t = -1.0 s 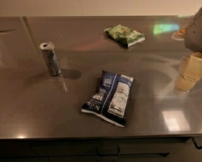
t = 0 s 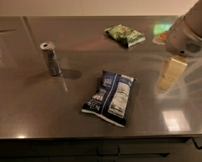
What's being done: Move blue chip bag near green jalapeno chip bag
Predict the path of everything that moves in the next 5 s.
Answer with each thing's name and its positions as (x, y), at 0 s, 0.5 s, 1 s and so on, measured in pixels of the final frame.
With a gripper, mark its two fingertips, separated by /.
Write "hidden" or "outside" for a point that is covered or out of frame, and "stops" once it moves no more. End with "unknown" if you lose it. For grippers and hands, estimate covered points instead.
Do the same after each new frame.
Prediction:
blue chip bag: (111, 97) (111, 97) (111, 97) (111, 97) (110, 97) (110, 97) (110, 95) (113, 83) (117, 68) (121, 54) (124, 40)
robot gripper: (154, 41)/(160, 91) (138, 48)/(145, 92) (126, 53)/(137, 95) (119, 59)/(131, 97) (116, 66)/(127, 97) (112, 73)/(122, 97) (114, 77)/(119, 95) (119, 74)/(121, 80) (123, 59)/(125, 64) (127, 47)/(129, 51) (131, 34)/(132, 38)

